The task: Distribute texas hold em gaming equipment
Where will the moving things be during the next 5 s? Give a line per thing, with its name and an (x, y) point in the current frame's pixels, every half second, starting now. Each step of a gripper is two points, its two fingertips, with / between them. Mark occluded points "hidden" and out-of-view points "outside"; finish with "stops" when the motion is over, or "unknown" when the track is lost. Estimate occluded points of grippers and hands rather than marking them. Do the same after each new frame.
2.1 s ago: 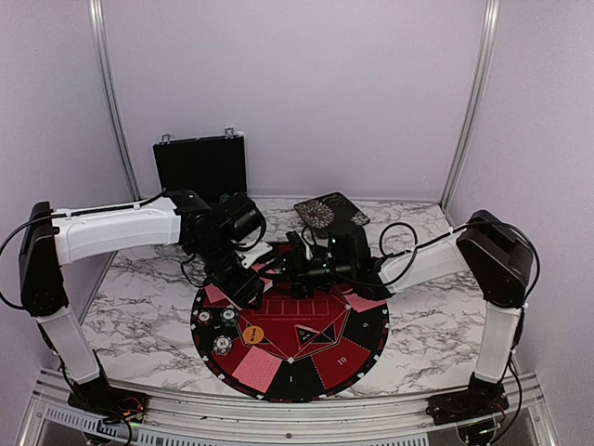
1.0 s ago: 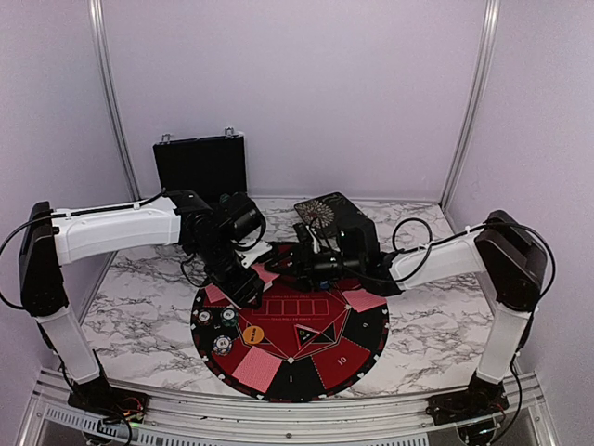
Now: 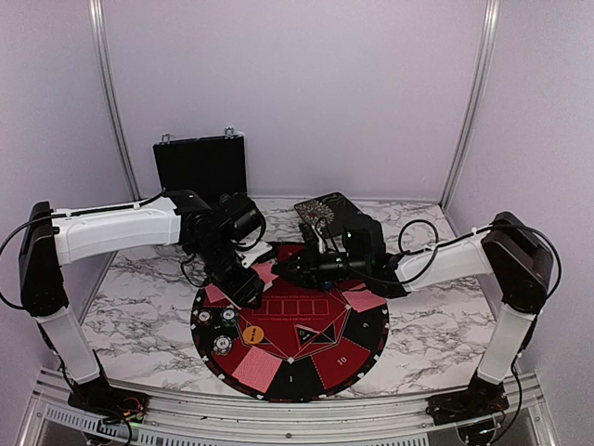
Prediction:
deck of red-backed cards: (251, 283) (251, 283) (251, 282) (247, 280) (234, 277) (216, 272) (208, 270) stops
red-backed playing card: (259, 277) (260, 276) (264, 272) (275, 263) (287, 258) (276, 258) (237, 277) (229, 284) (225, 288) stops
red-backed card with black pips: hidden hidden hidden (248, 278) (235, 275) (217, 271) (209, 269) stops
robot's left gripper: (241, 293)/(259, 307) (241, 293)/(258, 307) (239, 291)/(257, 305) (236, 289)/(254, 302) (224, 286)/(243, 298) (207, 282)/(226, 292) (198, 280)/(217, 288) stops
robot's right gripper: (273, 270)/(275, 272) (276, 271)/(276, 271) (281, 264)/(281, 264) (292, 257)/(292, 257) (306, 251)/(306, 251) (293, 252)/(293, 252) (251, 270)/(251, 270) (238, 280)/(238, 280) (237, 285)/(241, 286) (238, 284)/(244, 286) (240, 267)/(248, 271)

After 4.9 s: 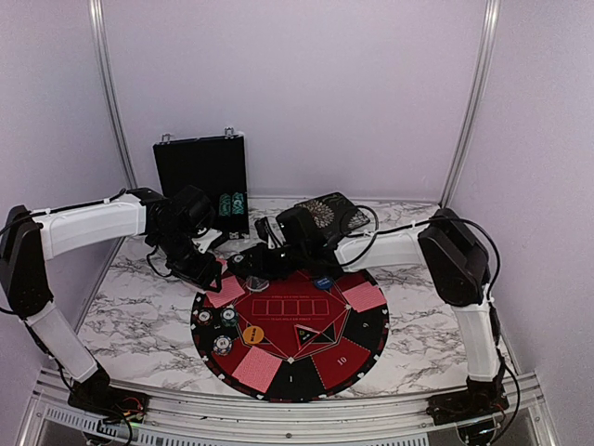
deck of red-backed cards: (209, 270) (227, 279) (242, 284) (249, 284) (251, 284) stops
red-backed card with black pips: (210, 269) (227, 277) (243, 282) (250, 282) (252, 282) (253, 282) (254, 282) (255, 281) (256, 280) stops
robot's left gripper: (200, 282)/(219, 290) (215, 291)/(233, 301) (233, 293)/(251, 304) (239, 293)/(258, 305) (243, 292)/(261, 304) stops
robot's right gripper: (238, 269)/(245, 271) (270, 257)/(280, 265) (282, 262)/(293, 273) (275, 265)/(284, 277) (266, 268)/(275, 280) (260, 272)/(269, 283) (257, 278)/(264, 287) (262, 274)/(268, 282) (264, 271)/(270, 279) (269, 267)/(274, 274) (271, 264)/(274, 268)

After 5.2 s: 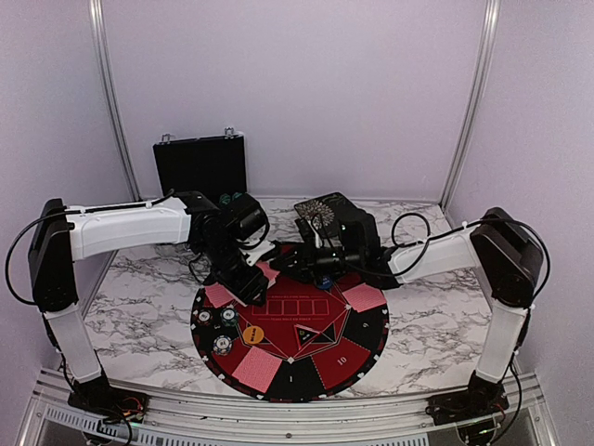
red-backed card with black pips: (259, 277) (259, 277) (260, 276) (260, 276) (260, 276) (261, 275) (261, 275) (261, 275) (263, 272) (267, 267) (274, 264)
robot's right gripper: (272, 265)/(274, 269) (274, 270)/(275, 271) (277, 268)/(277, 268) (278, 267)/(280, 270) (279, 267)/(281, 271) (280, 268)/(282, 271) (280, 267)/(280, 267) (281, 265)/(281, 265) (283, 261)/(283, 261) (287, 257)/(287, 257) (293, 257)/(293, 257)

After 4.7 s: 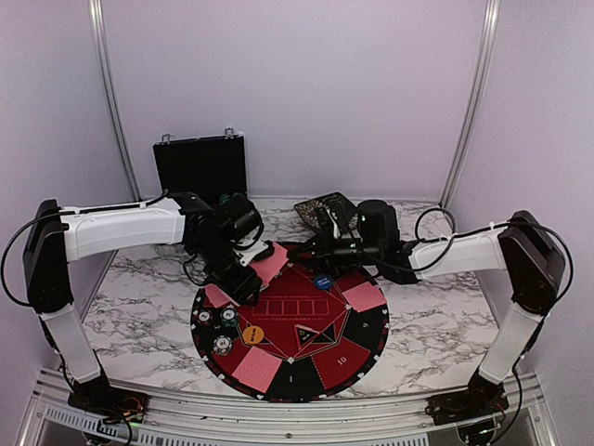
deck of red-backed cards: (248, 282) (244, 280) (242, 279) (239, 278) (236, 278) (232, 278) stops
red-backed card with black pips: (269, 264) (278, 264) (301, 259) (324, 253) (323, 269) (314, 289) (303, 308) (296, 312) (297, 307) stops
red-backed playing card: hidden (246, 277) (244, 276) (241, 275) (238, 275) (234, 275) stops
robot's left gripper: (237, 290)/(255, 303) (234, 289)/(252, 302) (230, 289)/(248, 302) (227, 287)/(246, 299) (223, 288)/(242, 300) (219, 288)/(237, 300) stops
robot's right gripper: (289, 255)/(289, 255) (298, 257)/(298, 257) (318, 252)/(318, 252) (343, 250)/(343, 250) (340, 267)/(340, 267) (316, 284)/(316, 284) (301, 295)/(301, 295) (291, 313)/(298, 302) (318, 288)/(325, 284) (322, 312)/(327, 311) (316, 304)/(321, 303)

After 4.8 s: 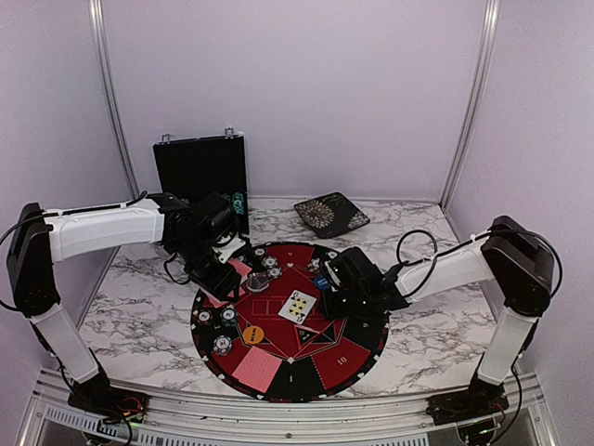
deck of red-backed cards: (230, 278) (230, 278) (230, 278) (230, 278) (230, 278) (230, 278) (230, 278) (233, 278) (239, 280) (244, 283) (245, 284)
red-backed card with black pips: (297, 307) (296, 307) (284, 309) (284, 309) (271, 308) (263, 307) (258, 306) stops
red-backed playing card: (232, 275) (232, 275) (232, 275) (232, 275) (232, 275) (232, 275) (232, 275) (235, 276) (241, 277) (246, 280) (247, 281)
robot's left gripper: (217, 287)/(236, 299) (217, 287)/(236, 299) (217, 287)/(236, 299) (217, 287)/(236, 299) (217, 287)/(236, 299) (217, 288)/(236, 300) (218, 287)/(236, 299) (219, 288)/(237, 300) (230, 290)/(248, 302) (234, 293)/(251, 306) (236, 294)/(253, 308)
robot's right gripper: (318, 306)/(324, 305) (307, 301)/(312, 300) (290, 305)/(295, 304) (295, 310)/(301, 308) (279, 313)/(284, 312) (267, 311)/(272, 310) (265, 311)/(270, 310) (273, 294)/(281, 294) (269, 279)/(279, 285) (265, 280)/(274, 288) (260, 277)/(268, 286)

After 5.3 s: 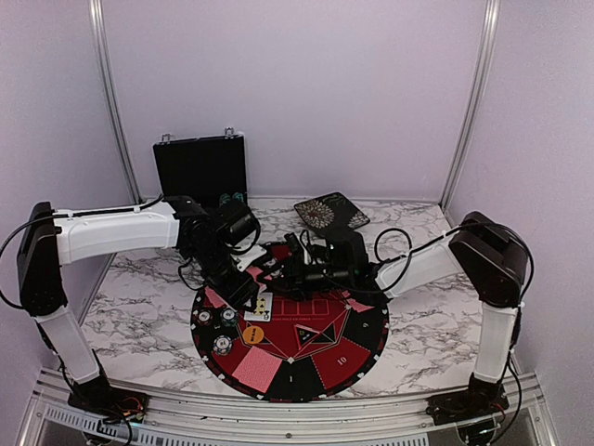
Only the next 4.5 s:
robot's right gripper: (259, 278)/(266, 287) (261, 278)/(265, 283) (263, 271)/(268, 277) (266, 271)/(270, 276) (266, 274)/(269, 277) (265, 273)/(268, 276) (266, 272)/(267, 273) (266, 272)/(267, 272) (267, 271)/(267, 271) (272, 264)/(272, 264)

